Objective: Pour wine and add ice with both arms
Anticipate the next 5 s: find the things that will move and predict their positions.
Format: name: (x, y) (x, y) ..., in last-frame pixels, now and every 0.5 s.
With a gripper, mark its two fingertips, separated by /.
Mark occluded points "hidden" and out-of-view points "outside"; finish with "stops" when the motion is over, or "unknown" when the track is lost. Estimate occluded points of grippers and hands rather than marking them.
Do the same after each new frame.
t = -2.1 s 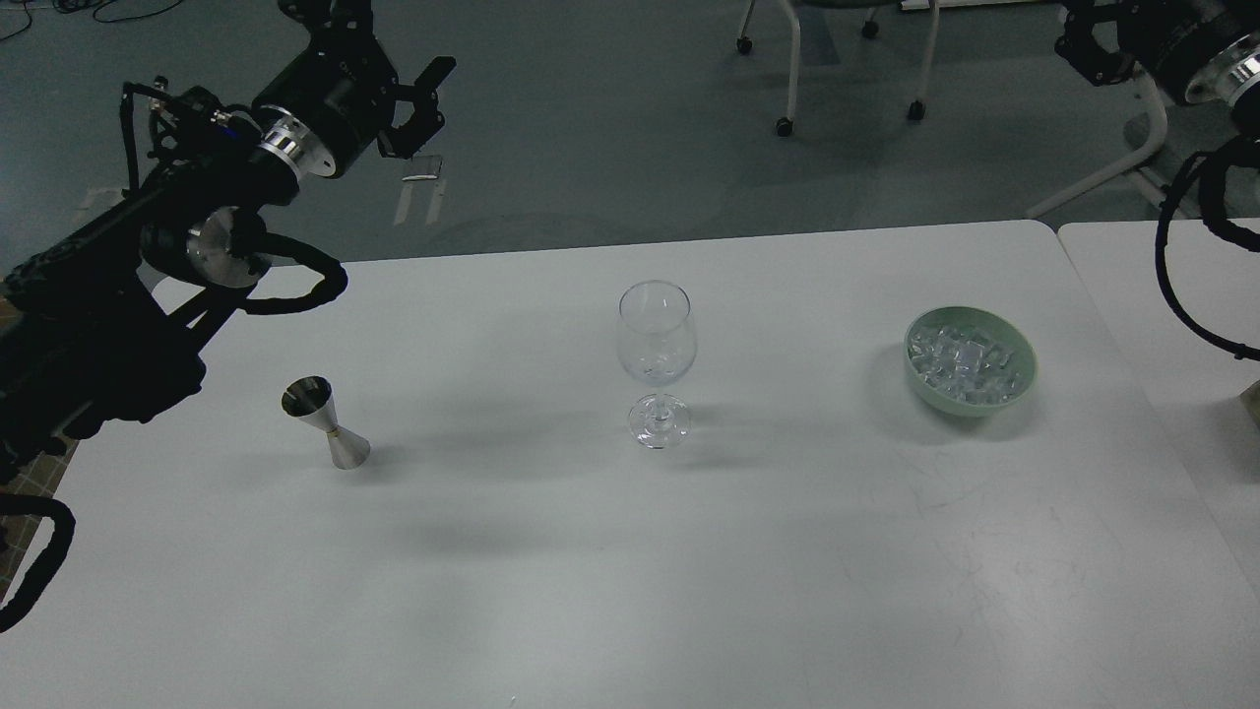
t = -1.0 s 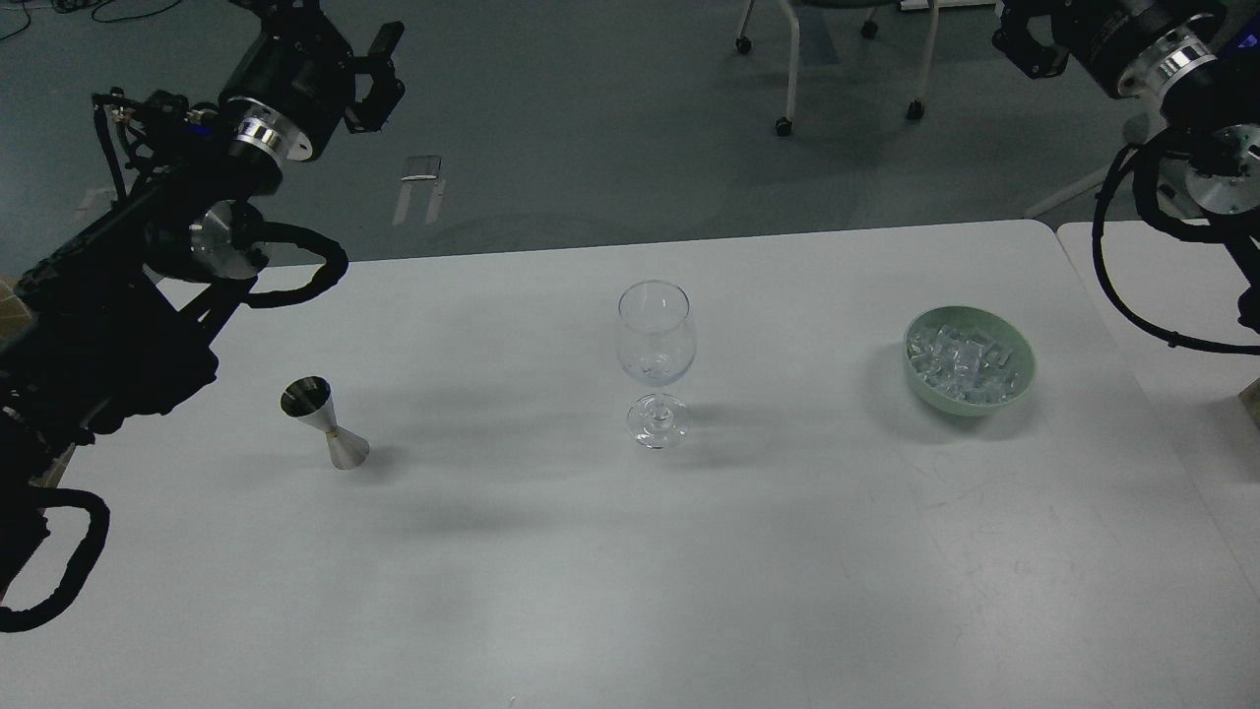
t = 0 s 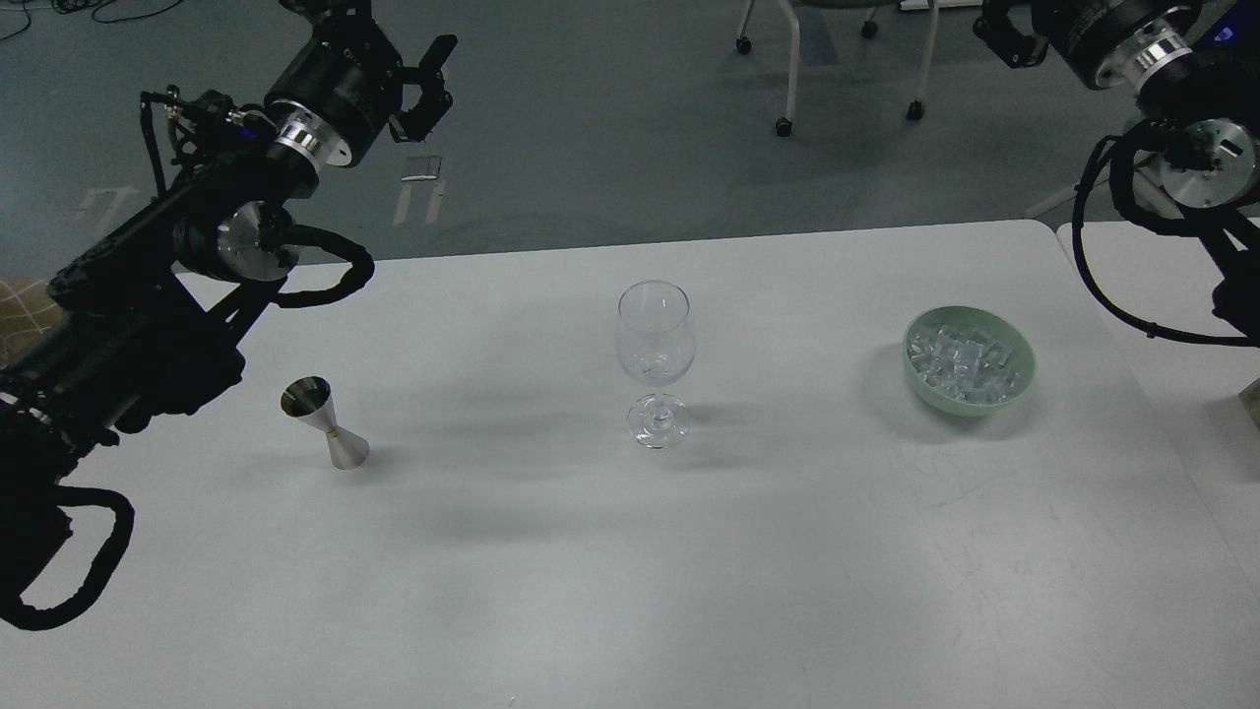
robot's left gripper: outside/(444, 32) outside/(456, 35) outside/(358, 10) (65, 18)/(177, 120) (24, 188)/(148, 253) (78, 375)/(182, 427) (167, 432)/(261, 470) (219, 441)/(310, 472) (264, 430)/(348, 457) (283, 412)/(360, 437) (302, 402)/(356, 420)
robot's right gripper: outside outside outside outside outside outside/(1022, 9) outside/(1018, 33) outside/(1017, 38) outside/(1017, 41) outside/(1020, 51) outside/(1019, 52)

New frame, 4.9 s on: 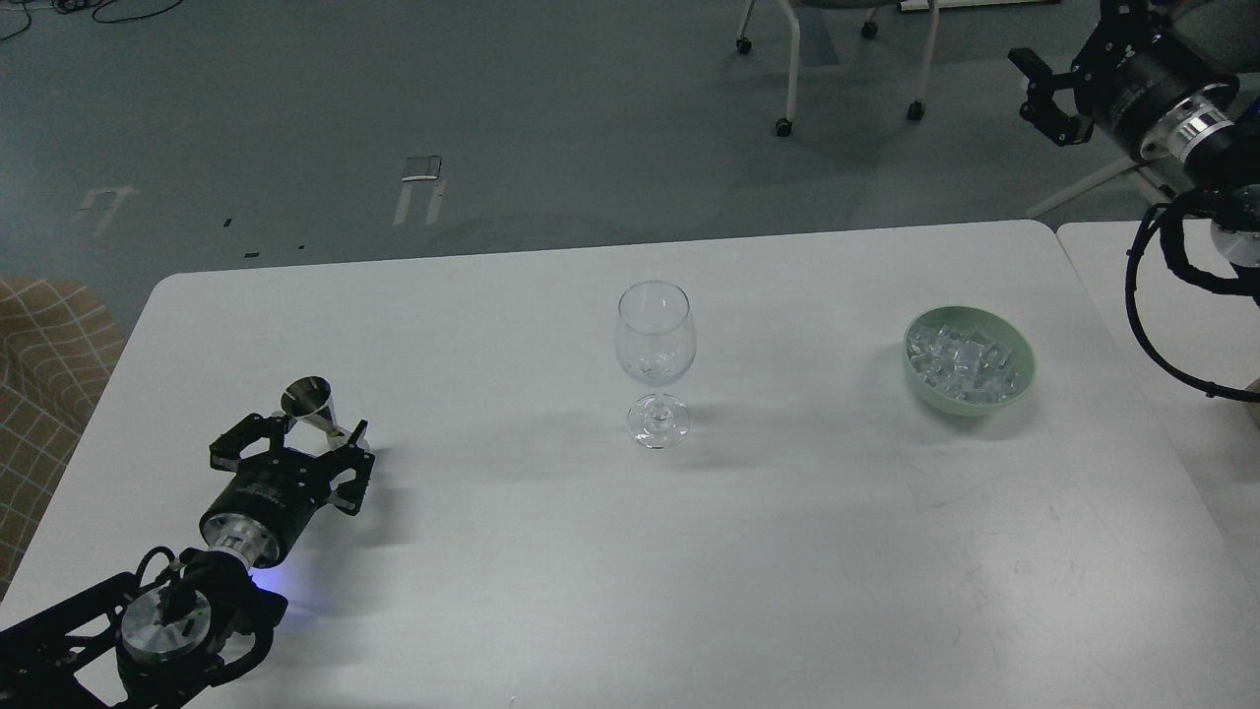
steel jigger: (325, 421) (329, 421) (335, 421) (338, 419) (343, 416) (346, 383) (349, 337) (385, 271) (419, 241) (464, 235) (495, 219)
robot's left gripper: (302, 405)/(356, 422) (315, 396)/(360, 412) (331, 397)/(363, 409) (336, 401)/(357, 409) (337, 396)/(355, 402) (349, 371)/(356, 373) (355, 327)/(355, 327) (394, 261)/(394, 261) (427, 230)/(427, 230) (477, 225)/(477, 225) (518, 202)/(518, 202)
robot's right gripper: outside/(1019, 52) outside/(1017, 52) outside/(1016, 52) outside/(1011, 60) outside/(1011, 61) outside/(1014, 60) outside/(1015, 63) outside/(1019, 64) outside/(1022, 66) outside/(1020, 69) outside/(1022, 78)

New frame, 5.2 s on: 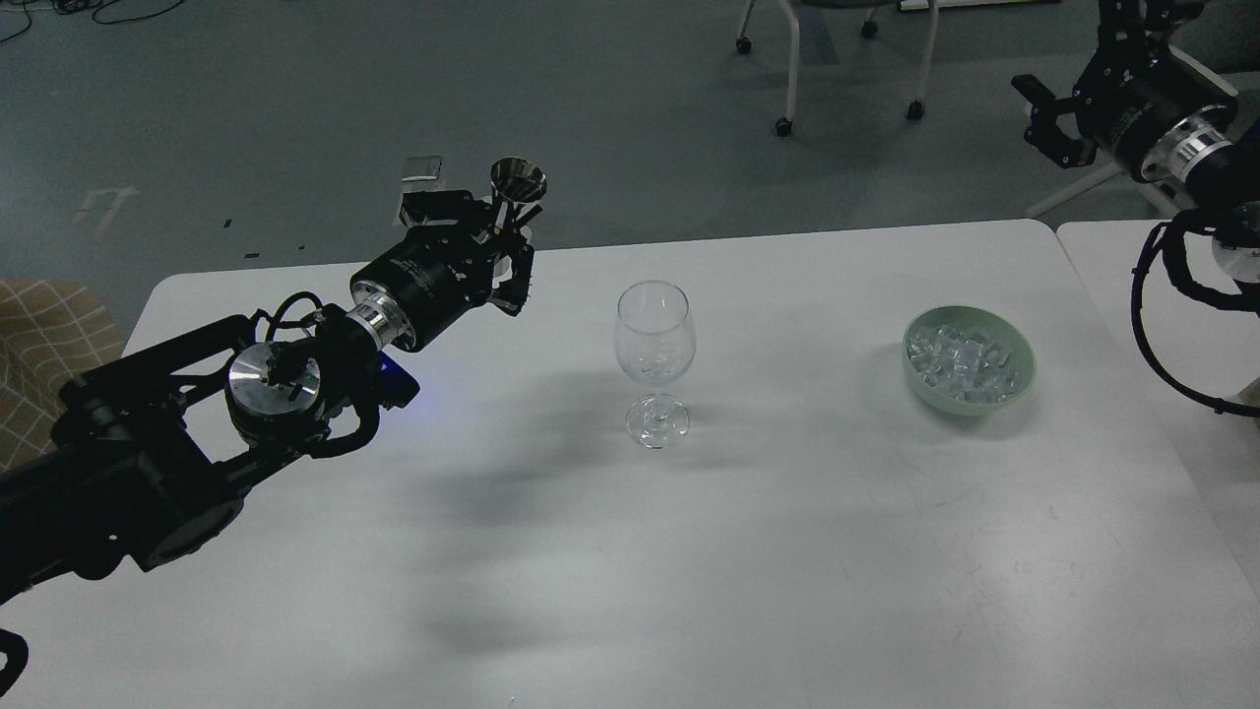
steel jigger: (506, 213) (524, 214) (544, 218) (562, 223) (572, 228) (574, 234) (578, 241) (585, 245) (591, 245) (597, 245) (605, 251)
robot's left gripper: (525, 201)/(525, 201) (544, 206)/(544, 206) (563, 189)/(563, 189) (584, 211)/(584, 211) (598, 218)/(598, 218) (593, 227)/(593, 227) (594, 228)/(594, 228) (603, 227)/(603, 227) (601, 225)/(601, 225) (607, 219)/(607, 219) (616, 220)/(616, 221)

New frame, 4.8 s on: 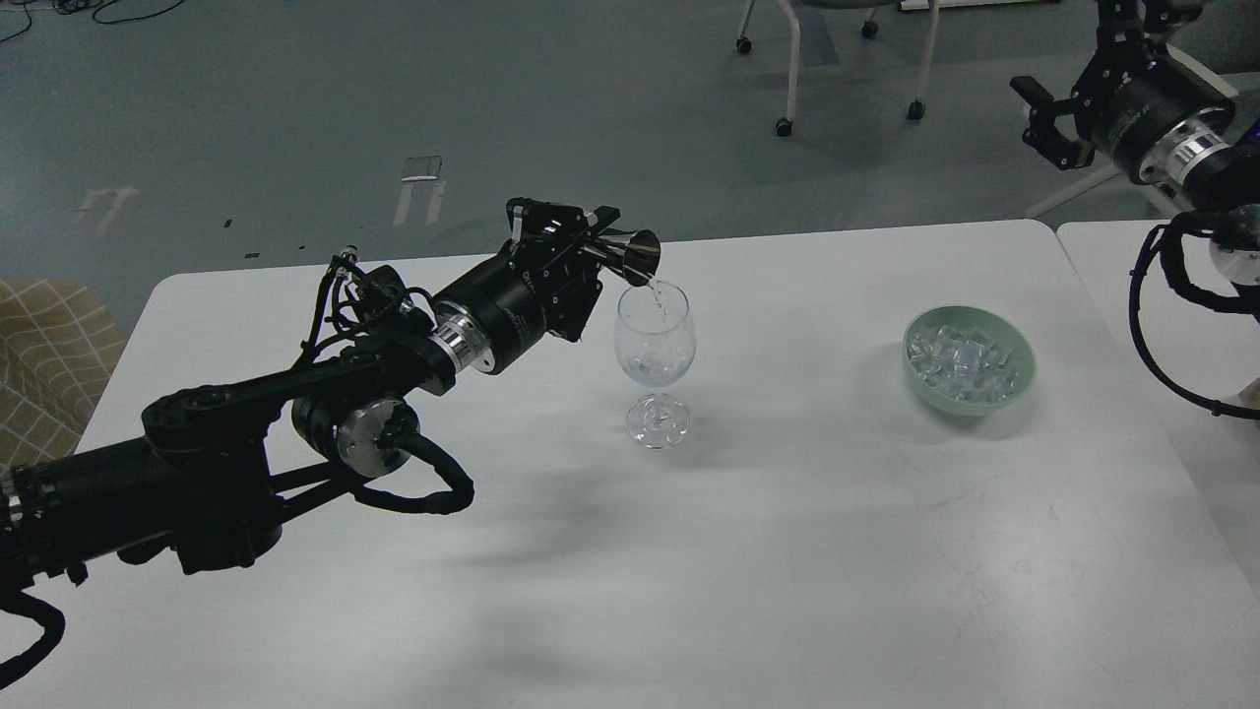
steel jigger: (602, 248) (606, 256) (600, 258) (600, 256) (608, 261) (616, 273) (603, 253) (523, 193) (359, 303) (326, 355) (337, 370)
robot's left gripper: (613, 220)/(613, 220) (616, 227)/(616, 228) (611, 228)/(611, 229) (604, 218)/(604, 219) (628, 230)/(628, 231) (639, 244)/(638, 245) (622, 212)/(622, 213) (532, 168)/(534, 171) (348, 287)/(351, 289) (339, 344)/(343, 346) (330, 348)/(350, 354)
robot's right gripper: outside/(1020, 80) outside/(1015, 80) outside/(1016, 79) outside/(1016, 79) outside/(1018, 77) outside/(1017, 79) outside/(1018, 80) outside/(1017, 90) (1056, 4)/(1004, 98) stops

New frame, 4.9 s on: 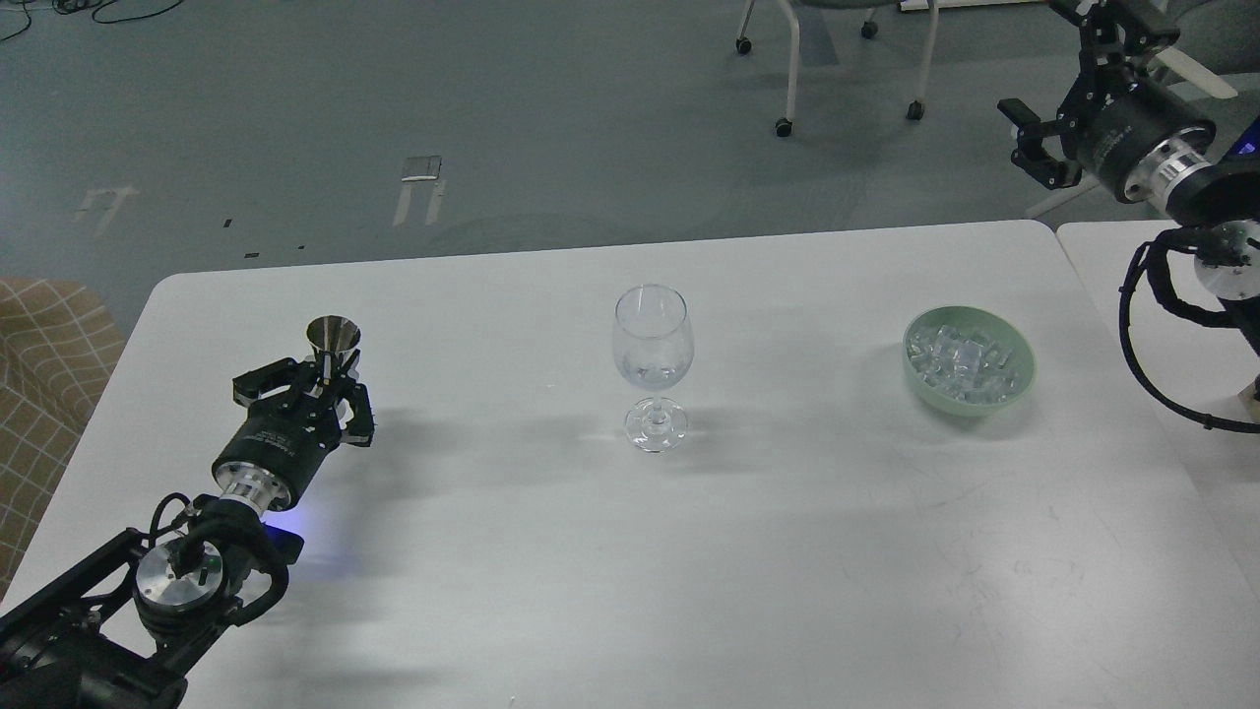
steel jigger: (337, 366) (337, 388) (335, 399) (329, 401) (317, 403) stops
robot's left gripper: (335, 347)/(349, 352) (326, 361)/(354, 370) (322, 364)/(355, 375) (314, 366)/(359, 381) (280, 371)/(356, 397) (254, 375)/(333, 405) (219, 417)/(301, 450) (90, 365)/(186, 411) (29, 119)/(139, 192) (235, 87)/(311, 161) (317, 94)/(384, 166)
robot's right gripper: (1058, 10)/(1007, 103) (1059, 10)/(1008, 103) (1055, 15)/(1005, 108) (1056, 14)/(1006, 107) (1059, 14)/(1009, 107) (1061, 12)/(1011, 105) (1064, 12)/(1013, 105) (1064, 11)/(1013, 104) (1059, 6)/(1019, 99) (1015, 64)/(1026, 137) (1041, 219)/(1105, 235)

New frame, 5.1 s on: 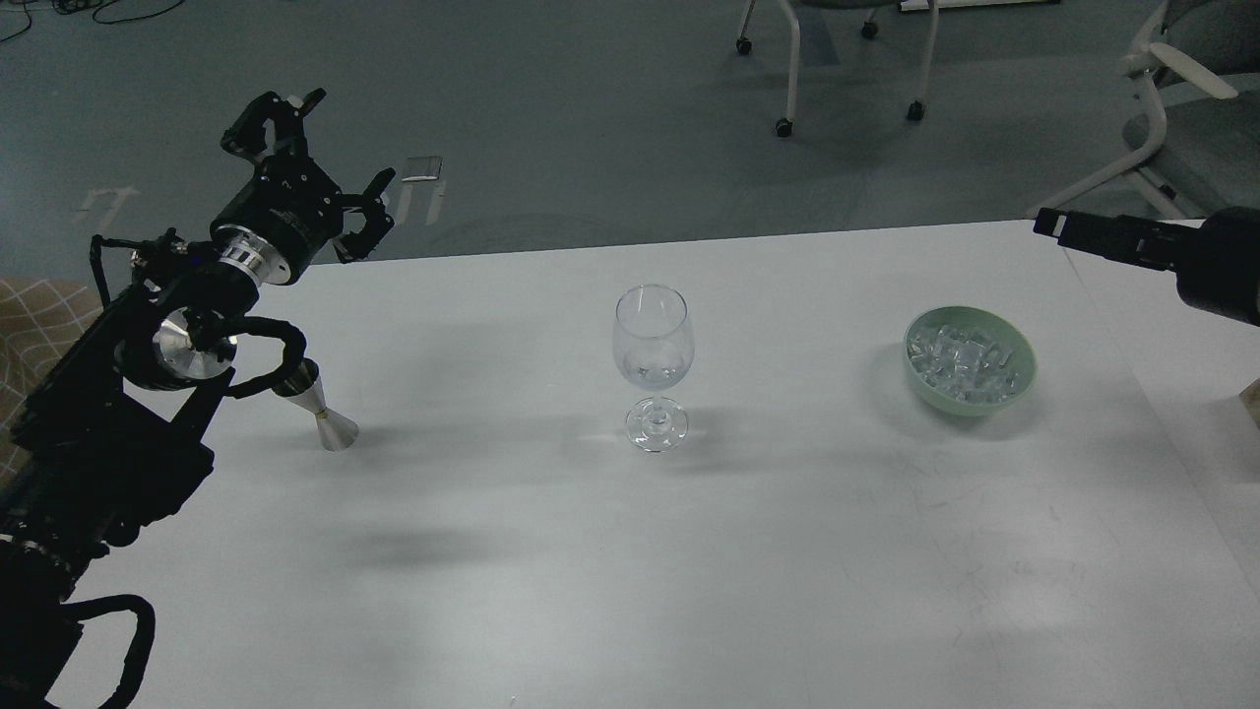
clear ice cube: (959, 360) (959, 360) (959, 360) (959, 360) (959, 360) (959, 360) (962, 255) (965, 140) (854, 168) (747, 220) (659, 262)
robot's left gripper: (319, 94)/(386, 166) (322, 94)/(388, 166) (323, 97)/(389, 168) (323, 103)/(388, 174) (325, 106)/(389, 177) (325, 107)/(390, 178) (324, 107)/(389, 177) (333, 107)/(397, 178) (331, 108)/(395, 178) (357, 119)/(417, 190) (360, 122)/(419, 193)
robot's right gripper: (1039, 241)/(1106, 249) (958, 307)/(1026, 307) (959, 349)/(1019, 348) (943, 356)/(996, 356) (946, 359)/(984, 360) (965, 366)/(965, 366) (988, 319)/(988, 319) (955, 164)/(955, 164) (774, 165)/(774, 165) (684, 245)/(684, 245) (659, 285)/(659, 285)

